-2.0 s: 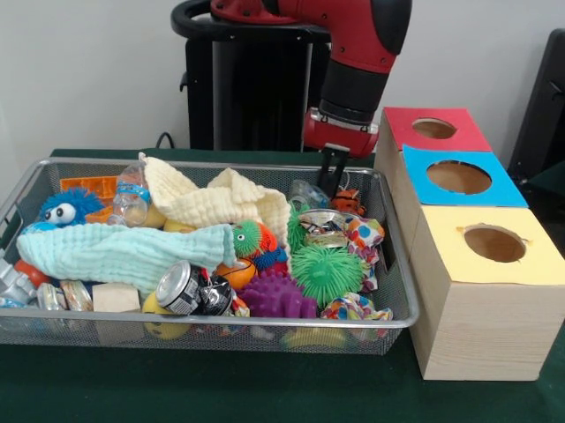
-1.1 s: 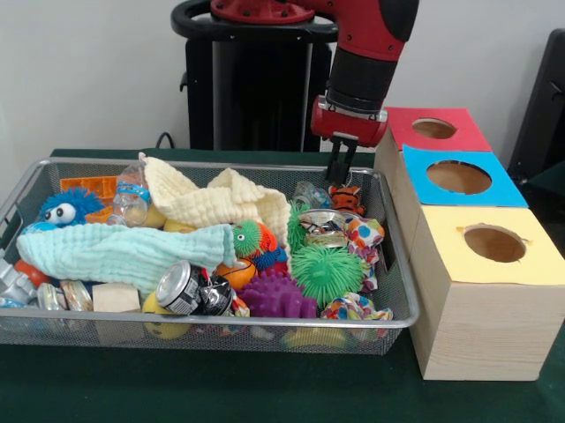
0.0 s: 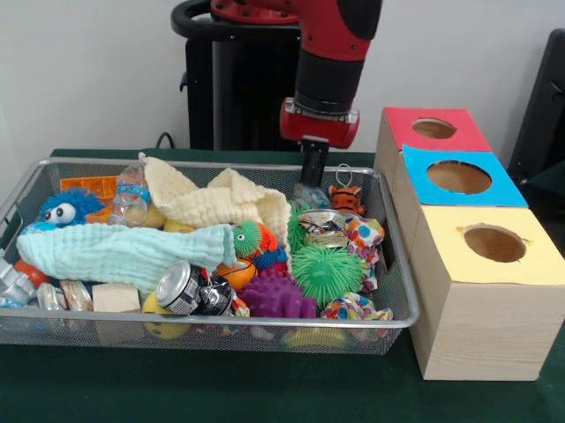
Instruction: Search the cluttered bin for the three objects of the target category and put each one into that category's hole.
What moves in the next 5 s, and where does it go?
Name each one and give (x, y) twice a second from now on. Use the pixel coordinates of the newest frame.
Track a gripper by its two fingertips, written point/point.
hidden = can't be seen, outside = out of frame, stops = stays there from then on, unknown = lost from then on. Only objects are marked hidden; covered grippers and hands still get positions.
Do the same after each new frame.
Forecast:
gripper: (305, 184)/(305, 184) (291, 207)/(291, 207) (320, 208)/(320, 208) (353, 200)/(325, 205) (361, 186)/(333, 192) (353, 187)/(326, 194) (342, 185)/(315, 193) (343, 183)/(316, 191) (338, 184)/(312, 193) (331, 187)/(305, 196) (322, 192)/(296, 202)

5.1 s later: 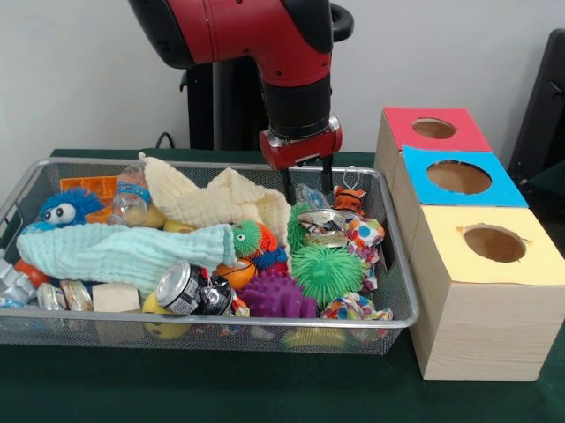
crushed clear plastic bottle: (312, 200) (312, 200) (312, 199) (313, 200) (313, 199) (326, 192) (345, 169) (360, 137) (361, 123) (364, 122) (367, 119)
gripper: (322, 192)/(296, 201) (320, 195)/(294, 205) (319, 202)/(306, 208) (310, 207)/(310, 207) (311, 206)/(311, 206) (325, 189)/(325, 189) (349, 158)/(349, 158) (363, 125)/(363, 125) (360, 117)/(360, 117) (362, 114)/(362, 114) (364, 111)/(364, 111)

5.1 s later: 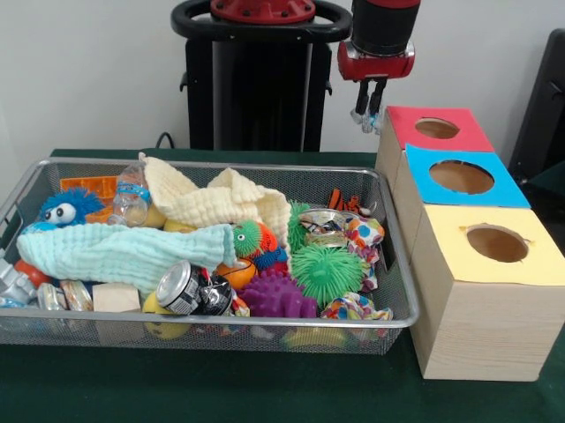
crushed clear plastic bottle: (367, 118) (373, 115) (373, 115) (373, 115) (370, 117) (369, 120) (366, 126) (364, 143) (366, 152) (369, 155) (372, 156)
gripper: (364, 110)/(364, 110) (367, 107)/(367, 107) (367, 107)/(367, 107) (366, 108)/(366, 108) (364, 114)/(364, 114) (365, 120)/(365, 120) (360, 126)/(360, 126) (354, 143)/(354, 143) (352, 151)/(352, 151) (359, 152)/(359, 152) (362, 154)/(362, 154)

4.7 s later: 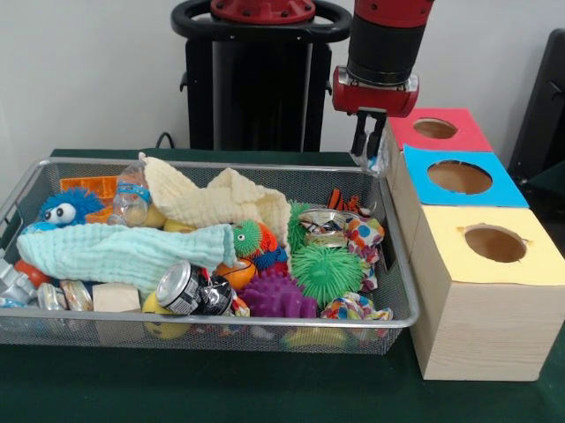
crushed clear plastic bottle: (370, 155) (373, 157) (377, 158) (373, 190) (368, 200) stops
gripper: (360, 153)/(360, 153) (363, 154)/(363, 154) (367, 157)/(367, 157) (397, 164)/(365, 162) (415, 163)/(381, 161) (428, 169)/(393, 168) (431, 177)/(396, 176) (411, 181)/(375, 180) (378, 180)/(342, 178) (369, 183)/(335, 181) (369, 191)/(336, 189)

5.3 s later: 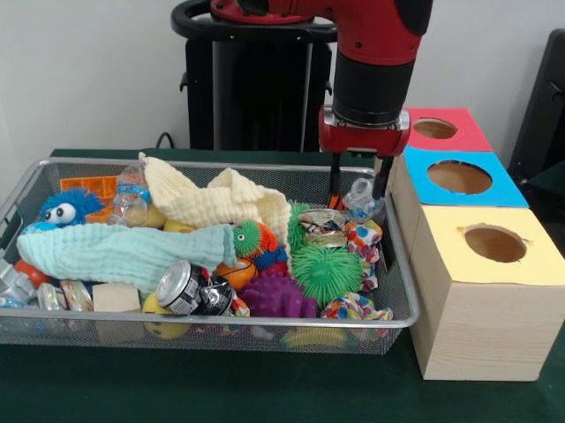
gripper: (368, 194)/(336, 193) (374, 195)/(343, 195) (384, 186)/(354, 186) (375, 182)/(371, 182) (374, 181)/(374, 181) (374, 181)/(374, 181) (382, 176)/(382, 176) (390, 166)/(390, 166) (390, 166)/(390, 166) (386, 169)/(355, 168) (381, 171)/(350, 170)

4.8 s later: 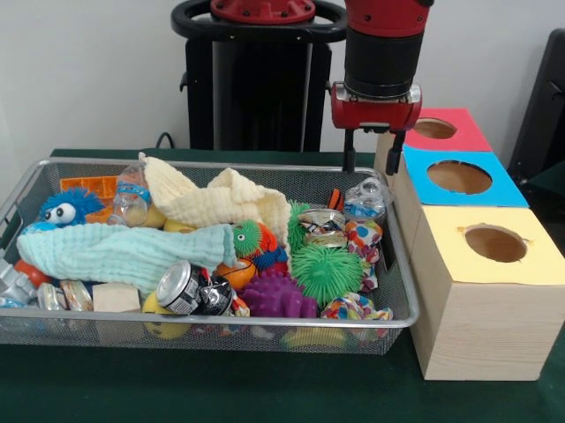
crushed clear plastic bottle: (367, 199) (367, 199) (367, 199) (367, 200) (364, 200) (359, 201) (357, 202) (361, 200) (368, 195) (373, 187) (375, 177)
gripper: (382, 170)/(351, 170) (379, 172)/(347, 172) (370, 178)/(339, 177) (368, 181)/(337, 180) (365, 184)/(335, 183) (360, 189)/(332, 189) (343, 193)/(342, 193) (346, 190)/(345, 190) (355, 186)/(354, 186) (360, 178)/(360, 178) (361, 162)/(361, 162)

